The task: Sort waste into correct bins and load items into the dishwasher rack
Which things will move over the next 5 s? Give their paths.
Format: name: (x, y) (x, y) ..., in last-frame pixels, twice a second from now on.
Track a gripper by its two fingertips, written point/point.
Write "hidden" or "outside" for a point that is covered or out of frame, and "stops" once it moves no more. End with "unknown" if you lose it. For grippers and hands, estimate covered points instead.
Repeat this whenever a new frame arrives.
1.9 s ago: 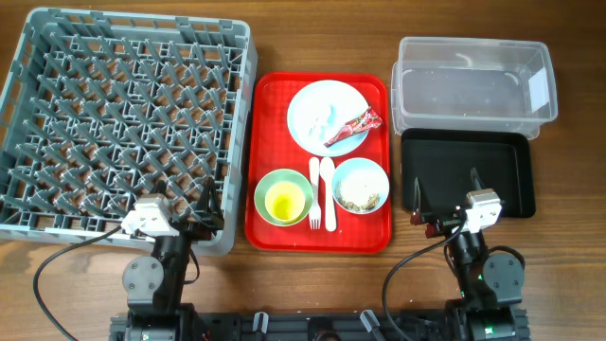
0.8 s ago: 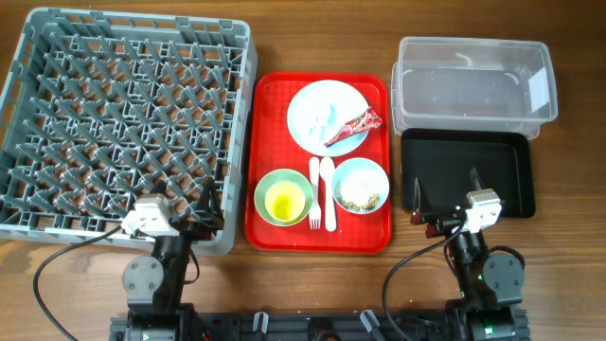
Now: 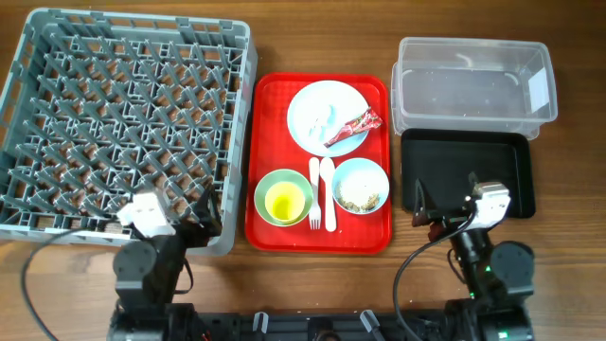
crumpled white napkin: (317, 118) (317, 118) (317, 118) (317, 118) (329, 95) hidden hidden hidden (429, 70) stops
red snack wrapper: (355, 127) (355, 127) (355, 127) (355, 127) (356, 128) (356, 129) (356, 129) (356, 129) (356, 129) (346, 128) (343, 128)
robot's left gripper: (164, 191)/(210, 186) (155, 179)/(203, 166) (155, 179)/(204, 167) (155, 179)/(204, 167) (156, 182)/(204, 169) stops
robot's right gripper: (419, 179)/(469, 173) (413, 135)/(464, 131) (354, 92)/(400, 82) (309, 107)/(344, 105) (323, 120)/(324, 120) (435, 71)/(444, 75) (393, 68)/(429, 84) (340, 114)/(371, 124) (334, 124)/(359, 136) (344, 133)/(346, 134) (338, 131)/(351, 138)

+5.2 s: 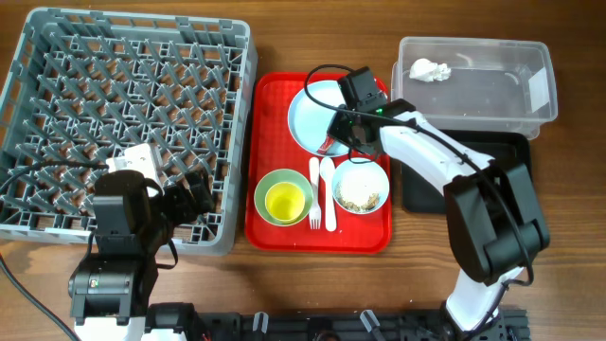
red snack wrapper: (343, 128) (342, 131) (364, 114) (457, 38) hidden hidden hidden (471, 101) stops
light blue bowl: (361, 186) (361, 186) (361, 186) (361, 186) (361, 186) (362, 186) (362, 187) (368, 186) (397, 176) (425, 167) (433, 154)
rice and food scraps: (359, 196) (359, 196) (359, 196) (359, 196) (359, 196) (360, 197) (361, 197) (368, 196) (401, 186) (435, 176) (446, 171)
robot's right gripper: (335, 129)/(348, 136) (327, 139)/(332, 142) (337, 135)/(337, 135) (452, 63)/(470, 79) (411, 120)/(443, 128) (335, 185)/(355, 178) (332, 194)/(342, 192) (337, 194)/(339, 194) (388, 148)/(389, 148) (424, 150)/(425, 150) (464, 132)/(464, 132)

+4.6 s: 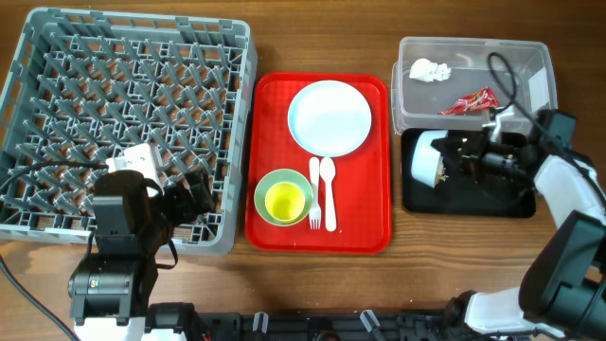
light blue bowl: (429, 158) (434, 153) (439, 148) (434, 141) (398, 131) (368, 122) (407, 127) (429, 129) (432, 127) (433, 121) (395, 97)
rice and food scraps: (440, 171) (448, 171) (456, 171) (462, 171) stops
robot's right gripper: (433, 143)/(433, 143) (478, 130)/(478, 131) (488, 129)/(488, 130) (443, 128)/(443, 128) (366, 124)/(366, 124) (340, 137)/(340, 136) (385, 118)/(385, 118) (444, 115)/(444, 115) (444, 116)/(444, 116) (447, 111)/(446, 111) (406, 88)/(406, 88)

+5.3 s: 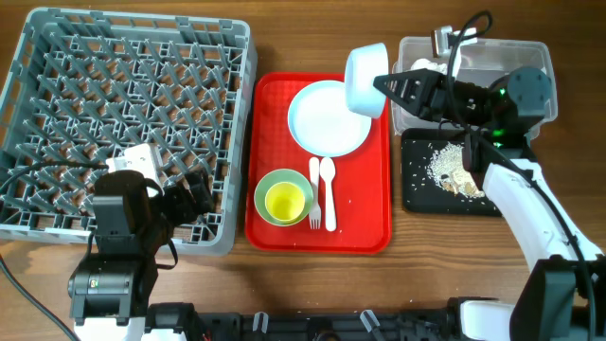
light blue bowl: (366, 80) (363, 73) (338, 101) (329, 122) stops
yellow cup: (285, 202) (285, 202) (285, 202) (285, 202) (285, 202) (285, 202) (285, 200) (286, 183) (287, 166) stops
robot's left gripper: (156, 185)/(205, 173) (156, 185)/(205, 173) (156, 186)/(205, 173) (156, 186)/(205, 173) (156, 185)/(205, 172) (157, 187)/(205, 174) (157, 187)/(205, 174) (206, 162)/(245, 164) (267, 149)/(274, 185) (277, 157)/(276, 199) (286, 154)/(290, 190)
robot's right gripper: (376, 80)/(376, 80) (365, 63)/(365, 63) (320, 120)/(321, 120) (325, 132)/(340, 128) (320, 163)/(334, 161) (295, 202)/(306, 199) (303, 200)/(303, 200) (341, 140)/(341, 140) (313, 156)/(313, 156) stops

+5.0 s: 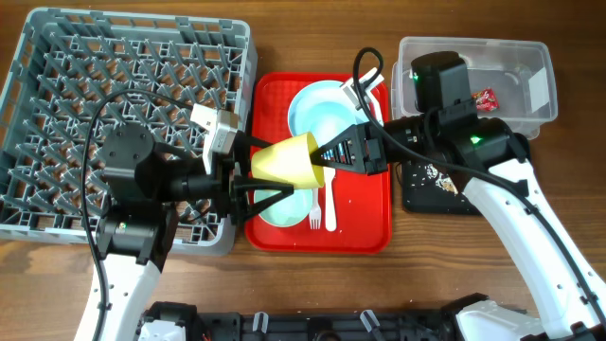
yellow cup: (288, 163) (290, 158) (262, 152) (189, 147) (127, 169) (148, 186) (147, 189) (146, 189) (146, 189) hidden hidden
green bowl: (283, 198) (283, 198) (283, 198) (283, 198) (283, 198) (283, 198) (283, 198) (283, 198) (273, 183) (228, 122) (205, 124)
robot's left gripper: (286, 153)/(290, 188) (287, 158)/(290, 177) (272, 149)/(279, 164) (177, 169)/(194, 160) (118, 195)/(140, 180) (127, 203)/(167, 175) (138, 162)/(181, 139) (277, 179)/(316, 187) (309, 209)/(309, 209) (235, 109)/(235, 109) (212, 97)/(212, 97)
robot's right gripper: (313, 158)/(313, 158) (313, 157)/(313, 157) (314, 151)/(315, 151) (356, 139)/(361, 140) (370, 147)/(376, 148) (371, 149)/(376, 150) (376, 151)/(384, 151) (425, 161)/(445, 170) (435, 161)/(462, 175) stops

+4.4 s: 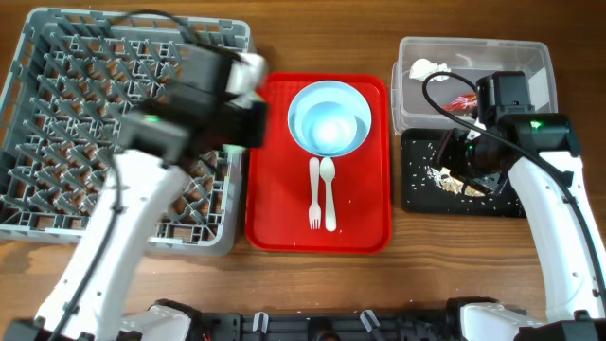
light blue bowl: (329, 125) (329, 125) (329, 125) (329, 125) (329, 125) (322, 114) (304, 87) (233, 65) (187, 77) (183, 92) (183, 95)
green bowl: (233, 121) (210, 124) (187, 126) (173, 128) stops
robot's left gripper: (263, 121)/(263, 121) (208, 97)/(208, 97) (178, 99)/(178, 97) (132, 151)/(140, 120) (251, 96)/(291, 109) (336, 118)/(361, 136) (350, 127)/(350, 127) (227, 55)/(227, 55) (178, 71)/(180, 67) (101, 79)/(110, 61) (225, 132)/(271, 120)
robot's right gripper: (435, 162)/(462, 176) (435, 162)/(462, 176) (435, 162)/(462, 176) (435, 162)/(462, 176) (446, 166)/(484, 190) (467, 167)/(506, 195) (467, 167)/(506, 194) (467, 168)/(506, 194) (467, 169)/(506, 195) stops

